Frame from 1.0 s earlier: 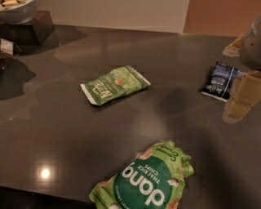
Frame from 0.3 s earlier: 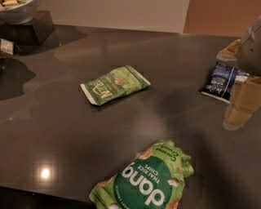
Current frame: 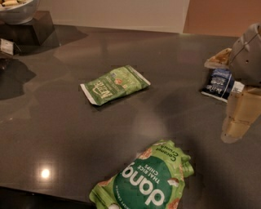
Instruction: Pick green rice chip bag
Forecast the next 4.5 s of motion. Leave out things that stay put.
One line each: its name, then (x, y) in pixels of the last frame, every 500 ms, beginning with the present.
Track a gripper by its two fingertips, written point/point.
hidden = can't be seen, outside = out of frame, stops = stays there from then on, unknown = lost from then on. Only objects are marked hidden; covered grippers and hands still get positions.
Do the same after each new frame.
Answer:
green dang rice chip bag: (144, 188) (144, 188) (144, 188) (144, 188) (144, 188) (142, 189) (147, 177) (155, 157) (164, 131) (167, 115)
robot gripper: (205, 65)/(227, 142) (183, 85)/(217, 164) (164, 107)/(211, 187) (153, 126)/(203, 200) (147, 141)/(188, 203) (147, 151)/(177, 196) (156, 140)/(180, 179) (168, 119)/(187, 153) (179, 91)/(196, 125) (184, 76)/(198, 110)

